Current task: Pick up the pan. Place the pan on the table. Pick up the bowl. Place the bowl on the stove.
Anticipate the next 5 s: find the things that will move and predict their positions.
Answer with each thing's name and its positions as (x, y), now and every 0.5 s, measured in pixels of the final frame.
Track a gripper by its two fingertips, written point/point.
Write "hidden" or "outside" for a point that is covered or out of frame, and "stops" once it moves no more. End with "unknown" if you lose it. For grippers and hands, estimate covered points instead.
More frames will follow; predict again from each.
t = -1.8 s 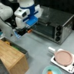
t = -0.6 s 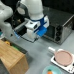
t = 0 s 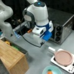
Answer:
pink pan with white handle: (63, 57) (63, 57) (63, 57) (63, 57) (63, 57) (63, 57) (63, 57) (63, 57) (62, 58) (62, 58) (62, 57)
gripper: (43, 44)/(48, 38) (45, 47)/(50, 41) (44, 50)/(50, 44) (46, 52)/(52, 46) (46, 54)/(53, 49) (47, 54)/(54, 49) (47, 54)/(54, 49) (49, 53)/(53, 49) (50, 52)/(52, 50) (50, 52)/(52, 50) (51, 49)/(53, 48)

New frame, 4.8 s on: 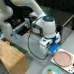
pink pan with white handle: (62, 58) (62, 55) (62, 52) (60, 51) (53, 51) (46, 50) (42, 51) (41, 51) (41, 51) (40, 52) (40, 52)
gripper: (51, 51)/(52, 50) (51, 48)/(52, 46) (50, 47)/(51, 45) (48, 47)/(49, 46) (41, 45)/(42, 43) (35, 45)/(36, 43) (32, 45)/(33, 44) (31, 46)/(32, 45) (31, 47)/(32, 46) (29, 49)/(33, 44) (29, 49)/(34, 44)

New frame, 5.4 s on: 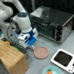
gripper: (29, 48)/(34, 42) (29, 45)/(35, 39) (32, 42)/(38, 35) (37, 40)/(42, 34) (41, 40)/(47, 33) (42, 46)/(48, 38) (42, 53)/(47, 44) (42, 64)/(47, 53) (44, 70)/(49, 58) outside/(52, 70) outside

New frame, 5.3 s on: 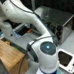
light teal bowl: (52, 73) (52, 73) (52, 73) (52, 73) (53, 73) (55, 73) (57, 72) (59, 70) (61, 68) (63, 64) (64, 61)
orange toy carrot: hidden hidden hidden hidden hidden hidden hidden (63, 70) (64, 69) (66, 65) (68, 63)
gripper: outside outside outside outside outside outside outside outside outside (57, 73)/(57, 73) (61, 68)/(61, 68)

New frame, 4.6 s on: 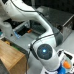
light teal bowl: (63, 63) (65, 61) (66, 59) (66, 58) (66, 58) (68, 58) (67, 57) (66, 56) (66, 56) (66, 55) (66, 55)
orange toy carrot: (66, 65) (68, 62) (70, 60) (70, 60) (70, 60) (71, 60) (71, 57) (69, 56) (68, 56) (66, 57) (66, 57)
gripper: (58, 73)/(58, 72) (61, 67)/(62, 67) (62, 67)/(62, 66) (62, 66)/(62, 66) (62, 66)/(62, 66) (63, 67)/(63, 67) (63, 64)/(63, 63) (62, 62)/(62, 61) (59, 65)/(64, 58) (58, 65)/(65, 56) (55, 61)/(62, 52)

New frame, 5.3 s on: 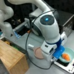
gripper: (54, 58)/(61, 50) (52, 52)/(58, 44) (48, 48)/(54, 40) (40, 43)/(46, 36) (30, 40)/(36, 34) (26, 43)/(33, 37) (27, 46)/(33, 41) (27, 48)/(34, 43) (28, 51)/(34, 46) (28, 50)/(34, 46) (28, 50)/(35, 45)

